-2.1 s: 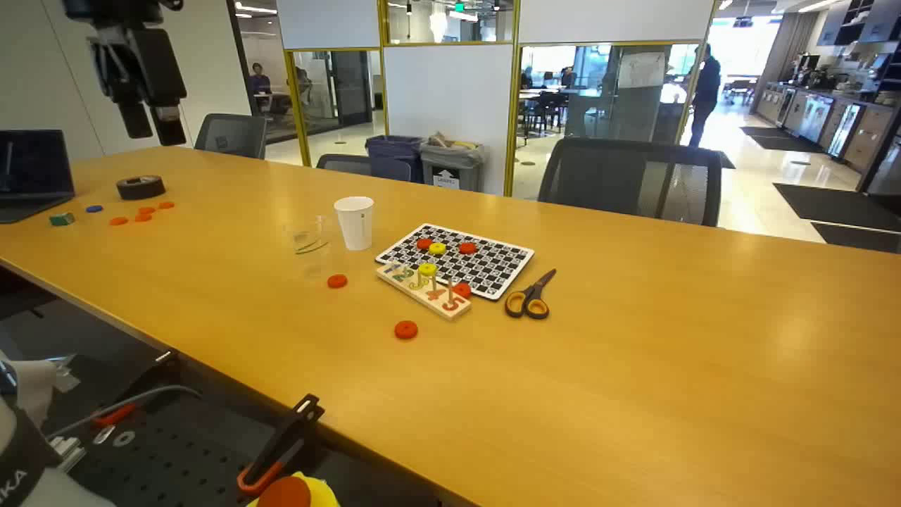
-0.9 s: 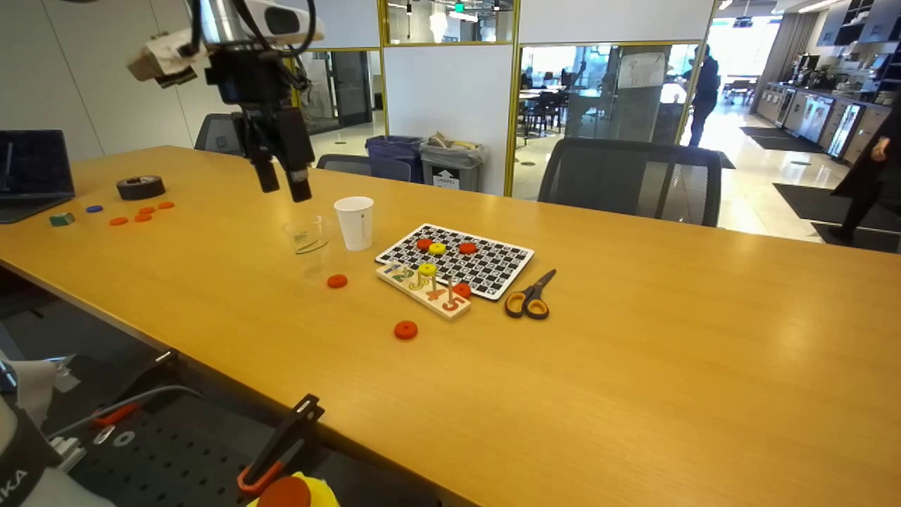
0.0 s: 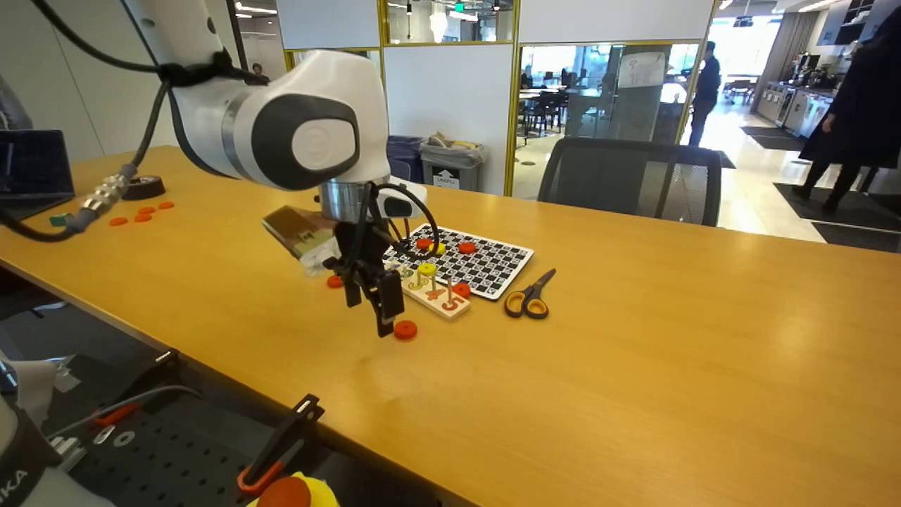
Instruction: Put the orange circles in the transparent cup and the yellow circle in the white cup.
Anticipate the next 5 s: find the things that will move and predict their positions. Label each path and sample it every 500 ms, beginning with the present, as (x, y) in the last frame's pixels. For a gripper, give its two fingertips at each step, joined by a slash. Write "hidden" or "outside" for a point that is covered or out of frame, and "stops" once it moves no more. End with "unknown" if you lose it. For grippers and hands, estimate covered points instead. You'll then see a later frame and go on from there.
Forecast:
orange disc: (405, 330) (405, 330) hidden (405, 330) (405, 330) (405, 330) (401, 332) (396, 329) (371, 264) (331, 215) (317, 204)
gripper: (386, 334)/(357, 307) (393, 361)/(362, 333) (401, 353)/(368, 327) (409, 347)/(375, 321) (415, 349)/(382, 323) (421, 346)/(387, 321) (416, 345)/(397, 330) (405, 340)/(389, 329) (380, 271)/(363, 265) (332, 213)/(314, 210) (328, 209)/(310, 205)

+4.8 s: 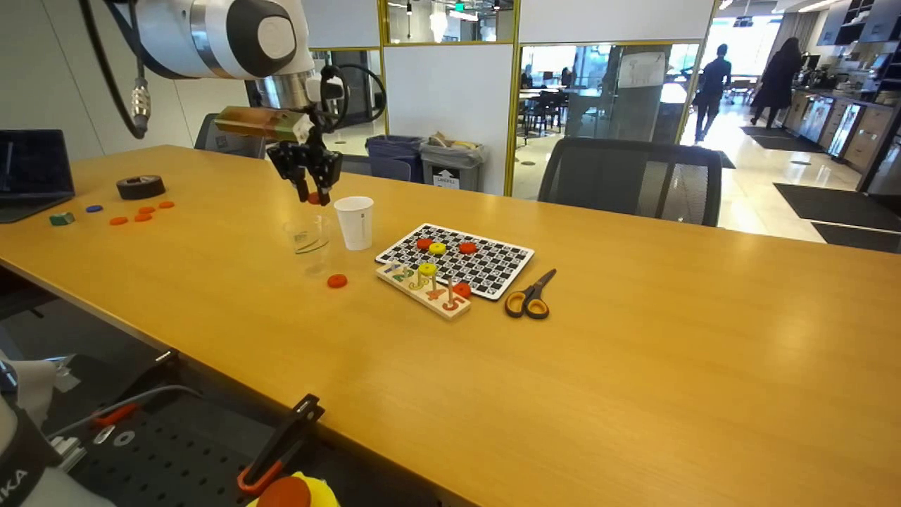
orange disc: (315, 199) (317, 212) (307, 217) (310, 249) (313, 269) stops
gripper: (325, 204)/(308, 201) (328, 218)/(310, 215) (317, 223)/(299, 219) (321, 222)/(291, 216) (331, 211)/(288, 207) (337, 210)/(288, 212) (343, 234)/(295, 240) (352, 265)/(306, 274) (358, 274)/(314, 284) (359, 276)/(316, 285) (356, 279)/(321, 287)

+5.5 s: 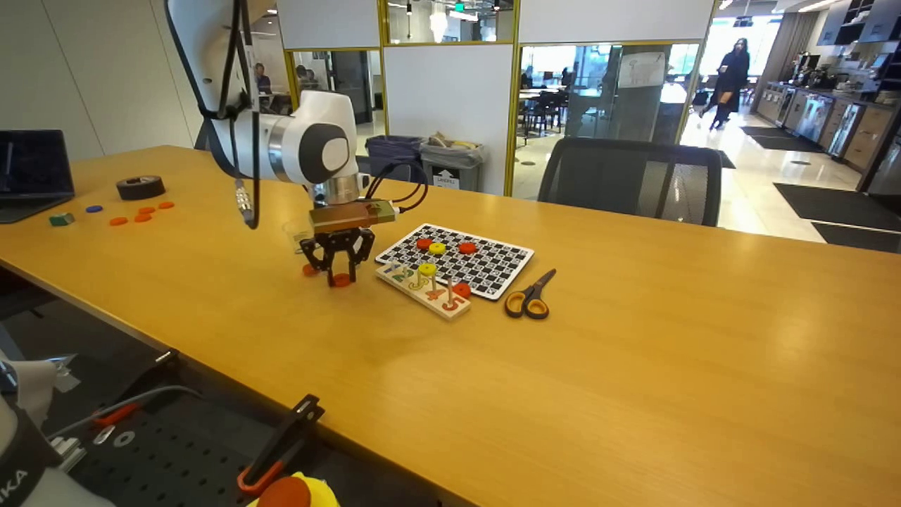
orange disc: (341, 280) (344, 255) (333, 227) (323, 226) (318, 242) (313, 259) stops
gripper: (353, 280)/(334, 284) (360, 262)/(340, 266) (346, 221)/(326, 226) (323, 212)/(303, 215) (320, 216)/(299, 219) (335, 210)/(293, 215) (378, 196)/(335, 201) (417, 226)/(378, 224) (428, 256)/(396, 246) (437, 264)/(409, 251) (443, 268)/(415, 255)

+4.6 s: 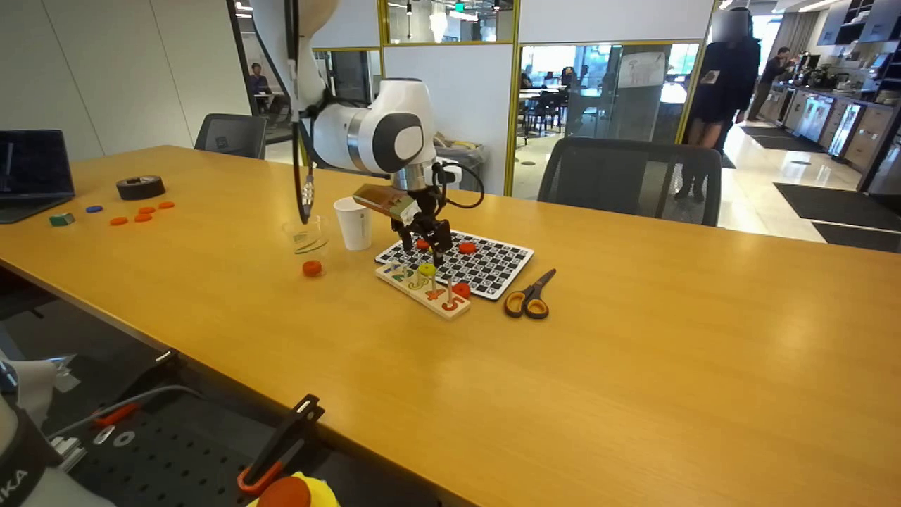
yellow disc: (427, 269) (427, 269) (427, 269) (425, 261) (424, 253) (416, 237) (391, 206) (370, 192) (359, 199) hidden hidden
gripper: (439, 265)/(410, 251) (443, 269)/(415, 255) (442, 274)/(415, 259) (439, 276)/(420, 264) (437, 272)/(425, 265) (427, 233)/(414, 227) (401, 201)/(388, 197) (381, 192)/(368, 190) (371, 199)/(357, 197) (391, 195)/(364, 189) (422, 204)/(395, 195)

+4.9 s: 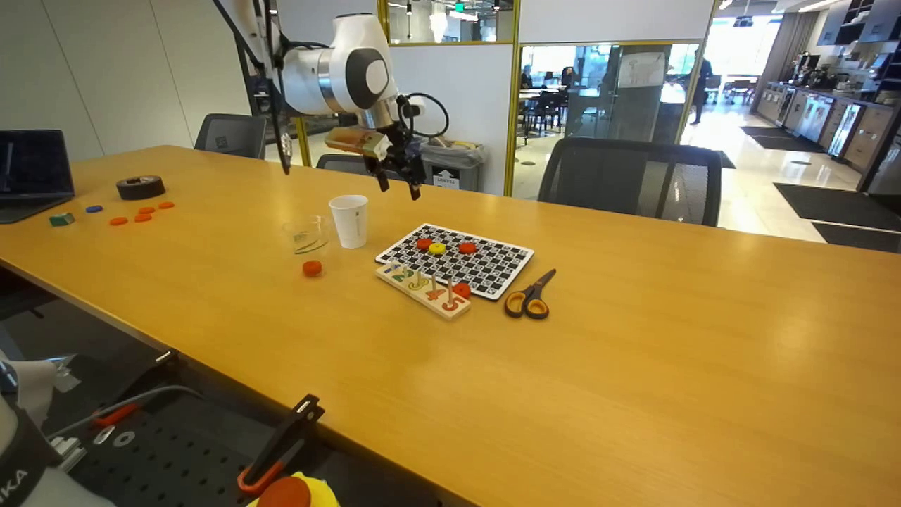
orange disc: (424, 244) (424, 244) (424, 244) (424, 244) (424, 244) (424, 244) (424, 244) (424, 244) (424, 243) (417, 237) (388, 217)
gripper: (416, 198)/(387, 190) (414, 222)/(395, 209) (402, 229)/(398, 213) (410, 240)/(414, 223) (420, 241)/(425, 223) (422, 247)/(428, 229) (423, 251)/(430, 232) (425, 252)/(433, 233) (427, 249)/(431, 239) (424, 248)/(426, 239) (401, 215)/(401, 209)

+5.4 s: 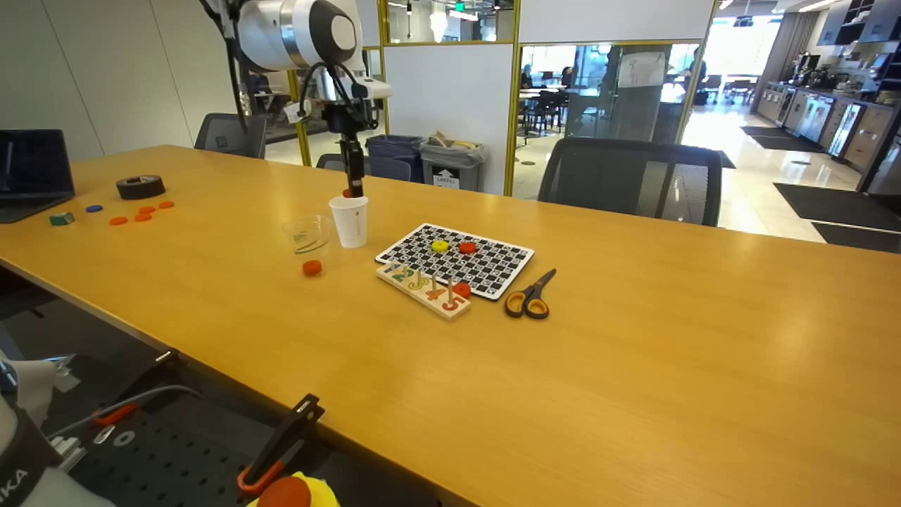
orange disc: (351, 193) (307, 206) (297, 221) (304, 226) (312, 242) (319, 259) stops
gripper: (358, 197)/(355, 192) (316, 210)/(310, 205) (307, 229)/(300, 223) (314, 226)/(306, 220) (317, 229)/(304, 221) (327, 219)/(304, 209) (365, 186)/(339, 177) (412, 220)/(389, 209) (424, 241)/(404, 227) (429, 246)/(410, 231) (441, 246)/(423, 231)

